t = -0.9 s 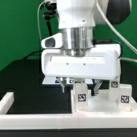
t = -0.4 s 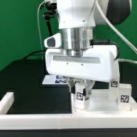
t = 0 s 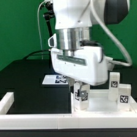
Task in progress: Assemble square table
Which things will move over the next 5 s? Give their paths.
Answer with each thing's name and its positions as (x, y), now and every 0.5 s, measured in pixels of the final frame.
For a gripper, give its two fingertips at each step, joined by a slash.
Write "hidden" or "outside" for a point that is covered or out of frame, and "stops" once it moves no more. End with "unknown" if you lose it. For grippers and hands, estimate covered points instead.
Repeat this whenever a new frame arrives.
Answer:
gripper: (75, 93)/(82, 96) (79, 94)/(77, 97) (82, 92)/(89, 98) (71, 93)/(94, 97) (74, 94)/(90, 96) (76, 94)/(83, 96) (79, 93)/(79, 97) (78, 92)/(88, 97) (72, 92)/(92, 97) (71, 95)/(93, 97) (77, 96)/(86, 97)

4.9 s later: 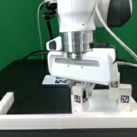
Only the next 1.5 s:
gripper: (77, 96)/(86, 97) (81, 95)/(85, 98) (85, 96)/(82, 100) (86, 95)/(82, 101)

